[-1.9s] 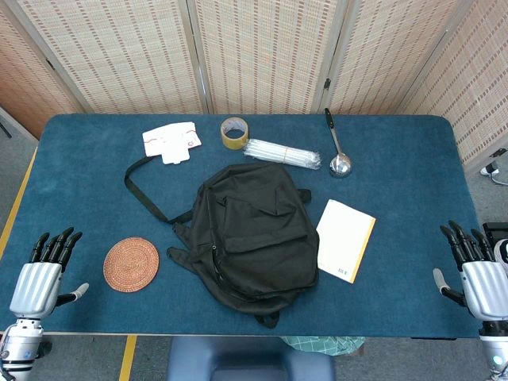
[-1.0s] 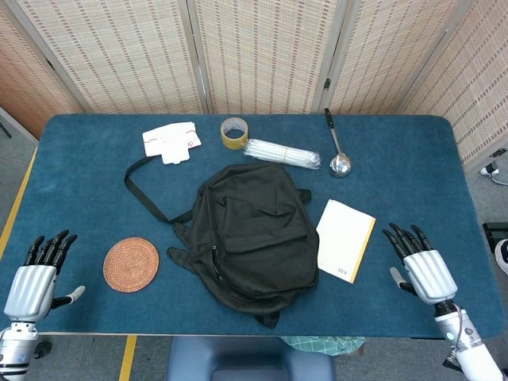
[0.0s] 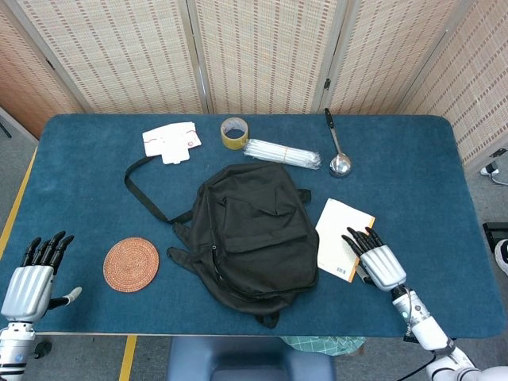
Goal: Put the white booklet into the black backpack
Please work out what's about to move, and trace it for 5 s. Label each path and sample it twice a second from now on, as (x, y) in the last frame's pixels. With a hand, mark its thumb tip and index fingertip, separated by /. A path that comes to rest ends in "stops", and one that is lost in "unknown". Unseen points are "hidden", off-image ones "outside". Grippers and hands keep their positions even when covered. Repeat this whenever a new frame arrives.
white booklet with yellow spine: (344, 240) (344, 239) (344, 239) (339, 235) (332, 231) (329, 228) (330, 229) (331, 228) (344, 226) (358, 202) (363, 186)
left robot hand: (80, 288)/(73, 237) (81, 288)/(74, 237) (82, 289)/(75, 237) (81, 289)/(74, 237) (80, 289)/(73, 237) (81, 289)/(74, 237) (83, 288)/(78, 237) (84, 283)/(81, 237) (92, 269)/(100, 233) (127, 269)/(144, 227) (174, 279)/(200, 240)
right robot hand: (356, 267)/(342, 236) (357, 268)/(344, 237) (355, 265)/(341, 235) (352, 262)/(338, 228) (340, 255)/(323, 223) (336, 251)/(318, 226) (337, 250)/(324, 237) (340, 249)/(333, 245) (357, 247)/(352, 243) (373, 234)/(368, 226) (378, 223)/(374, 212)

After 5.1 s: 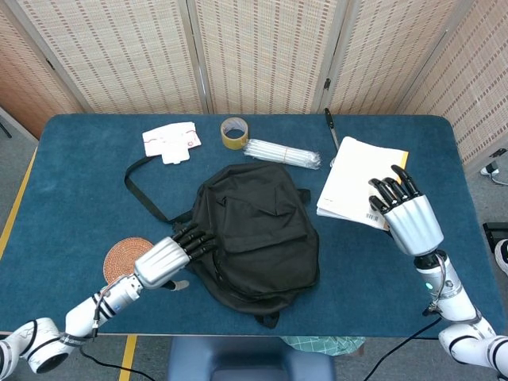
white booklet with yellow spine: (363, 183) (366, 182) (370, 182) (371, 184) (370, 186) (363, 193) (338, 212) (314, 248) (292, 280) (275, 277) (260, 264)
left robot hand: (188, 283)/(217, 246) (223, 294)/(258, 263) (244, 298)/(279, 268) (252, 292)/(277, 264) (256, 283)/(270, 260) (254, 268)/(261, 247) (245, 233)/(248, 215) (233, 208)/(234, 190) (235, 203)/(236, 184) stops
right robot hand: (378, 220)/(373, 209) (380, 218)/(376, 207) (383, 219)/(379, 207) (384, 220)/(380, 209) (384, 221)/(380, 210) (381, 228)/(376, 218) (367, 249)/(358, 240) (351, 281)/(339, 273) (325, 297)/(314, 296) (299, 292)/(291, 291) (280, 278)/(272, 276)

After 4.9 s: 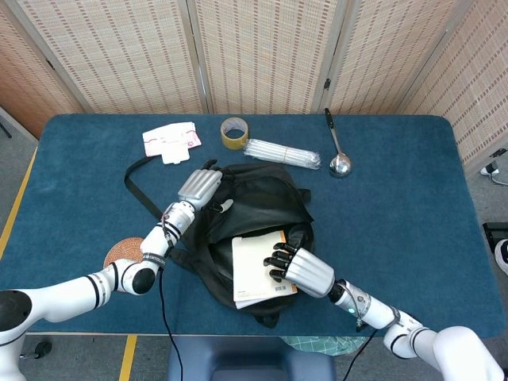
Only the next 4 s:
white booklet with yellow spine: (263, 268) (252, 256) (244, 246) (248, 242) (256, 246) (264, 256) (265, 256) hidden hidden
left robot hand: (233, 201)/(234, 182) (233, 201)/(234, 182) (232, 201)/(233, 182) (230, 201)/(231, 182) (229, 203)/(231, 184) (229, 211)/(233, 189) (226, 217)/(233, 187) (199, 221)/(208, 187) (138, 220)/(138, 186)
right robot hand: (284, 281)/(277, 280) (268, 269)/(258, 264) (256, 261)/(242, 251) (258, 257)/(244, 243) (268, 260)/(248, 237) (291, 269)/(274, 248) (306, 274)/(287, 252) (347, 270)/(325, 243) (383, 249)/(377, 208)

